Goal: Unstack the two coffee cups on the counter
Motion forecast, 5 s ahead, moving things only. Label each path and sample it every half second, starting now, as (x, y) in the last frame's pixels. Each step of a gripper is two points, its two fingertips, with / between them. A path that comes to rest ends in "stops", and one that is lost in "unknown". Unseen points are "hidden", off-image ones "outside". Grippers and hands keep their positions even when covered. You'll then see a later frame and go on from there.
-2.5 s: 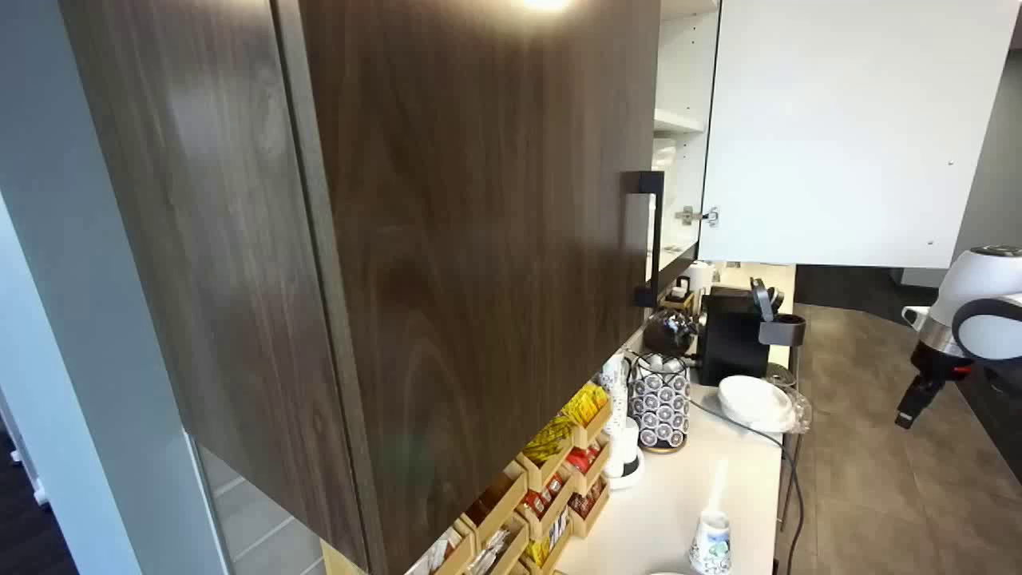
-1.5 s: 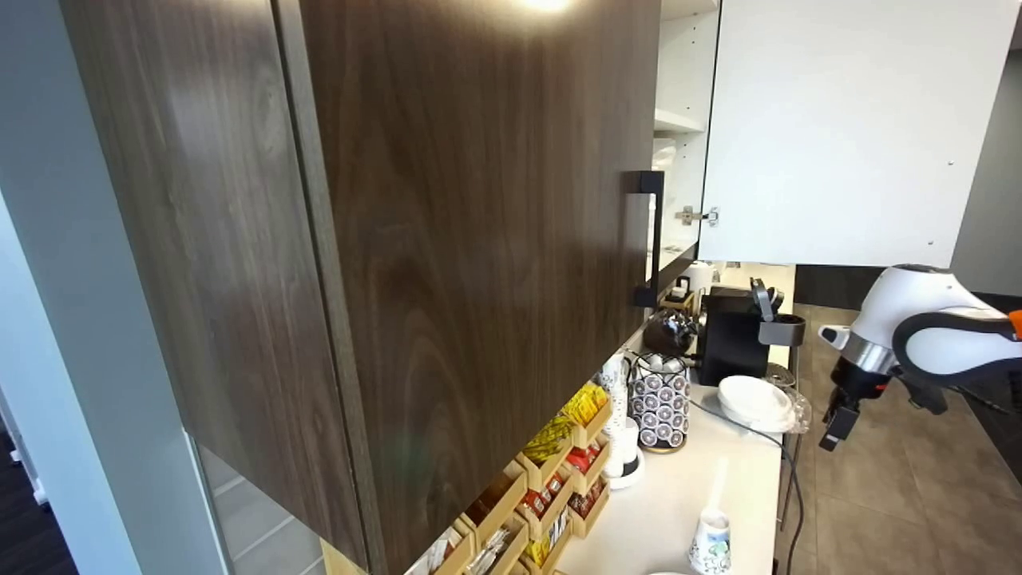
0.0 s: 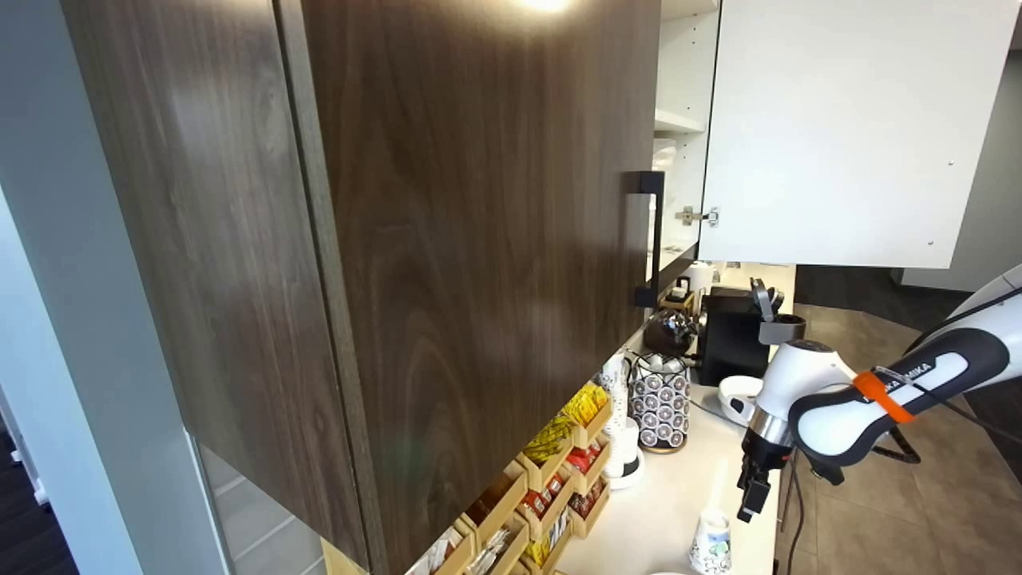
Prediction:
gripper: (742, 489)/(743, 518) (743, 506)/(740, 534) (728, 505)/(724, 533) (717, 504)/(712, 532) (715, 506)/(709, 533) (715, 506)/(710, 534) (714, 506)/(709, 531) (713, 509)/(709, 527) (711, 505)/(706, 523) (712, 495)/(708, 513) (714, 488)/(709, 506)

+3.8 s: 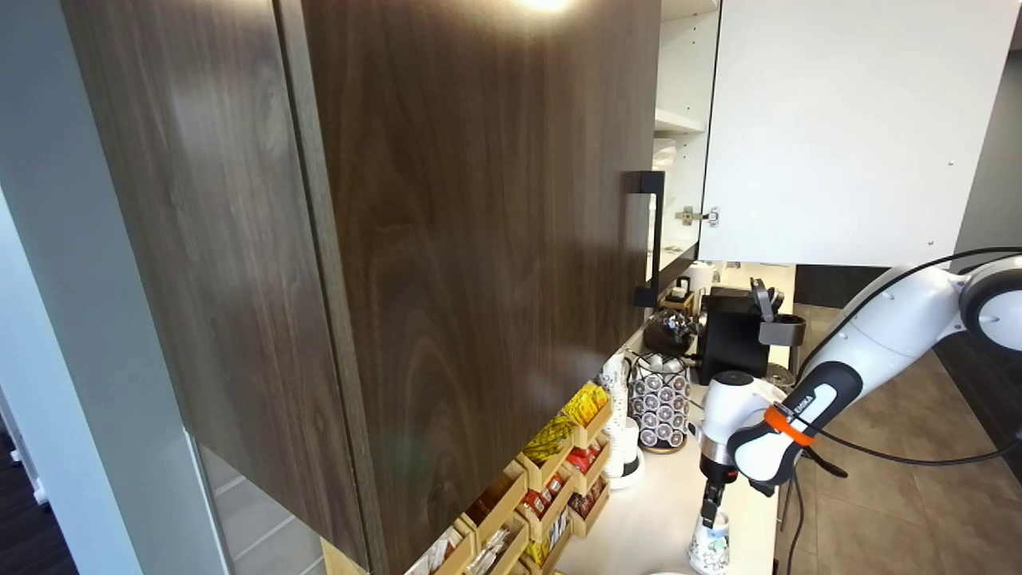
patterned paper coffee cup: (711, 538) (711, 531) (712, 525) (711, 517) (711, 516) (705, 486) (717, 465) (728, 461) (735, 474) (731, 483) (722, 491)
gripper: (712, 507)/(708, 525) (709, 499)/(705, 517) (713, 491)/(708, 509) (713, 486)/(708, 504) (713, 486)/(707, 504) (709, 457)/(703, 474) (732, 426)/(723, 441) (745, 429)/(734, 442) (762, 453)/(748, 463) (735, 456)/(726, 468) (727, 466)/(721, 479)

